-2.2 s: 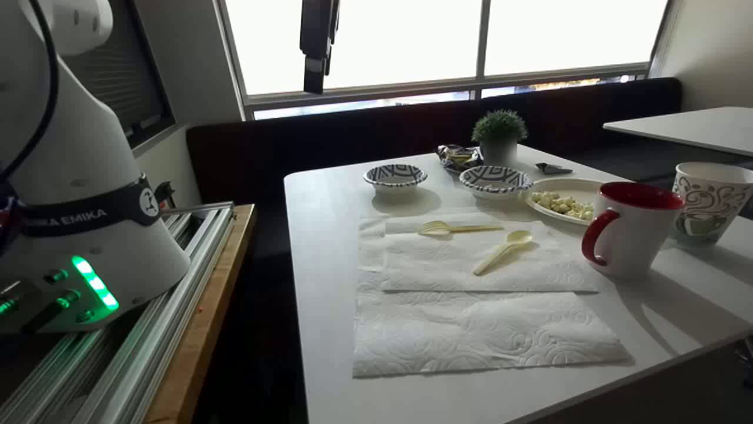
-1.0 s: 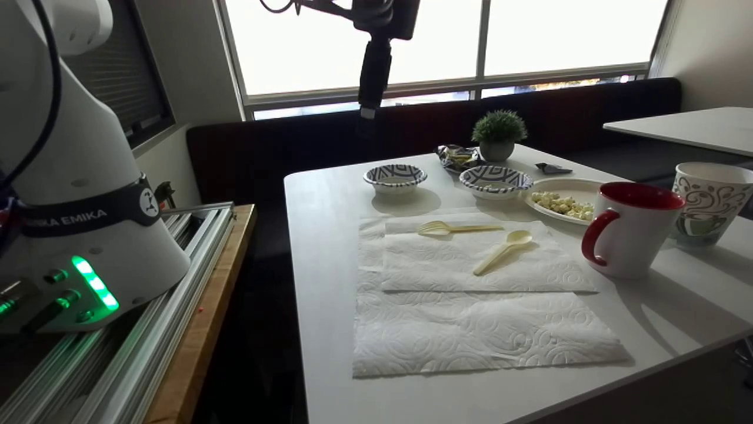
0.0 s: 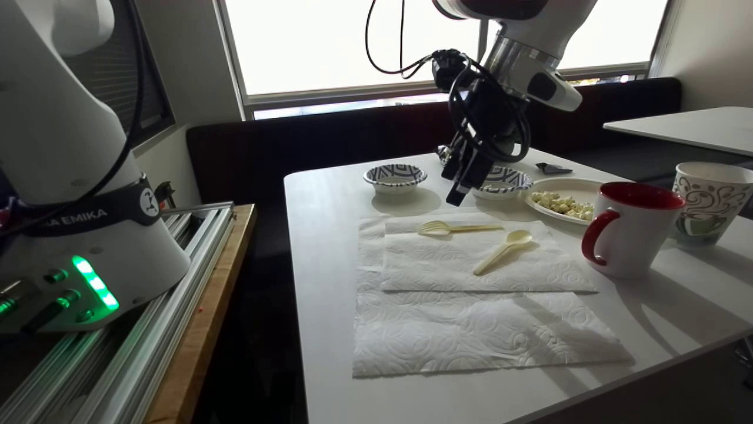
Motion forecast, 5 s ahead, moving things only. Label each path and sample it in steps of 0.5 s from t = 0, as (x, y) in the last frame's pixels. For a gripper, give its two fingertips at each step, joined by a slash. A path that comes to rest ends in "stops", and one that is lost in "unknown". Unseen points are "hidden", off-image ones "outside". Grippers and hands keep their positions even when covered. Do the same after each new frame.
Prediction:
gripper: (453, 203)/(447, 180) (453, 206)/(445, 183) (461, 218)/(453, 196) (467, 243)/(460, 225) (466, 247)/(460, 230) (467, 247)/(459, 228) (466, 241)/(457, 221) (464, 233)/(456, 215) (460, 231)/(453, 216) (456, 233)/(452, 221) (454, 236)/(450, 226)

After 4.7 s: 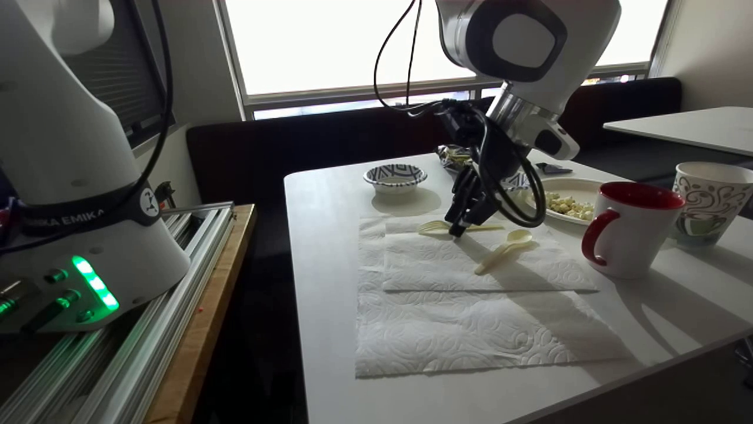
pale yellow plastic spoon: (456, 228) (455, 228) (453, 226) (460, 209) (480, 177) (505, 145) (530, 113) (554, 104) (576, 119) (588, 131) (590, 140)
gripper: (455, 235)/(450, 223) (453, 235)/(451, 227) (453, 234)/(452, 231) (451, 217)/(450, 213) (477, 170)/(475, 166) (522, 115)/(519, 113) (535, 108)/(531, 105) (553, 106)/(549, 104) (577, 125)/(574, 122) (589, 147)/(585, 144) (592, 158)/(589, 156)

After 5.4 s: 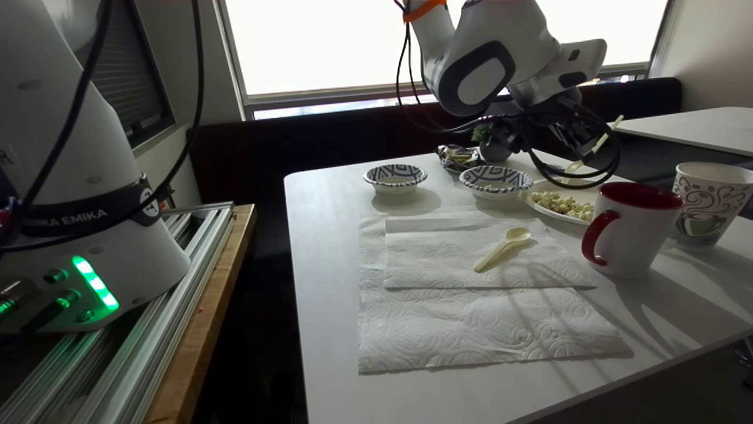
pale yellow plastic spoon: (592, 147) (581, 159) (576, 163) (579, 162) (581, 161) (581, 157) (583, 140) (556, 137) (529, 144) (529, 161) (528, 168)
gripper: (587, 158)/(583, 156) (579, 165)/(576, 163) (577, 166)/(573, 164) (580, 167)/(576, 165) (580, 167)/(577, 165) (582, 160)/(578, 158) (586, 142)/(583, 140) (549, 129)/(547, 126) (530, 147)/(527, 144) (533, 164)/(530, 161) (529, 167)/(526, 164)

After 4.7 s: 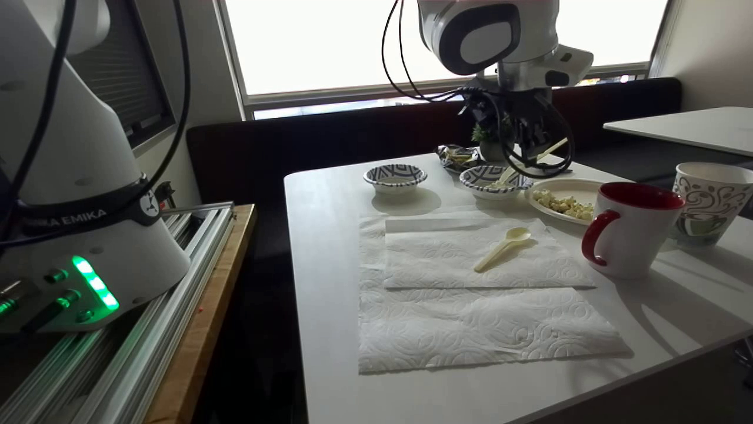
pale yellow plastic spoon: (527, 166) (528, 170) (530, 168) (534, 160) (558, 148) (570, 148) (575, 152) (581, 156) (580, 164) (577, 170) (575, 177)
gripper: (530, 165)/(527, 162) (530, 169)/(528, 166) (535, 169)/(532, 166) (533, 159)/(531, 156) (559, 151)/(557, 148) (582, 143)/(579, 140) (593, 147)/(589, 145) (581, 160)/(578, 158) (579, 167)/(575, 164) (577, 173)/(573, 171) (576, 180)/(573, 177)

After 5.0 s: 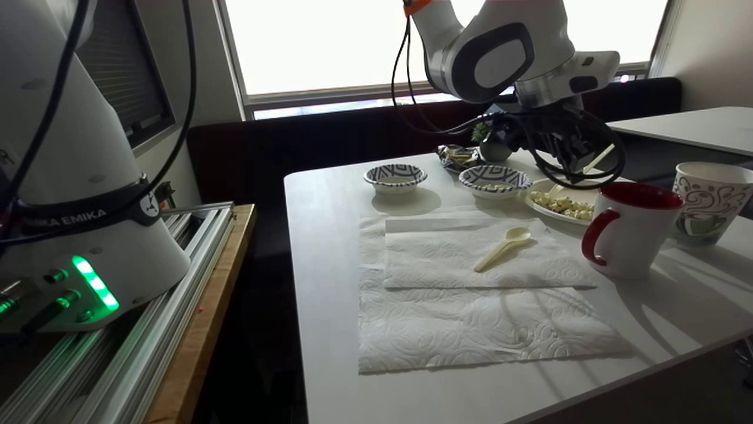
pale yellow plastic spoon: (575, 177) (576, 176) (580, 160) (576, 161) (574, 166) (577, 166) stops
gripper: (576, 180)/(573, 177) (576, 179)/(573, 176) (579, 164)/(576, 161) (577, 162)/(573, 159) (576, 164)/(573, 162) (575, 168)/(572, 166) (575, 172)/(572, 170) (578, 169)/(575, 166) (581, 165)/(578, 163) (581, 166)/(578, 164) (580, 172)/(577, 169)

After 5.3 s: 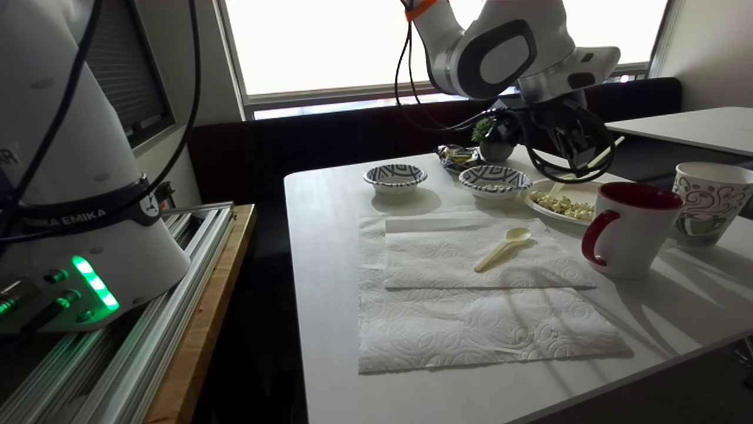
pale yellow plastic spoon: (582, 170) (583, 171) (584, 171) (584, 164) (582, 149) (578, 156) (578, 161) (580, 165) stops
gripper: (581, 173)/(578, 171) (582, 175)/(579, 172) (582, 176)/(579, 173) (582, 171)/(579, 168) (580, 153)/(577, 150) (580, 156)/(577, 153) (581, 166)/(578, 163) (583, 170)/(580, 168) stops

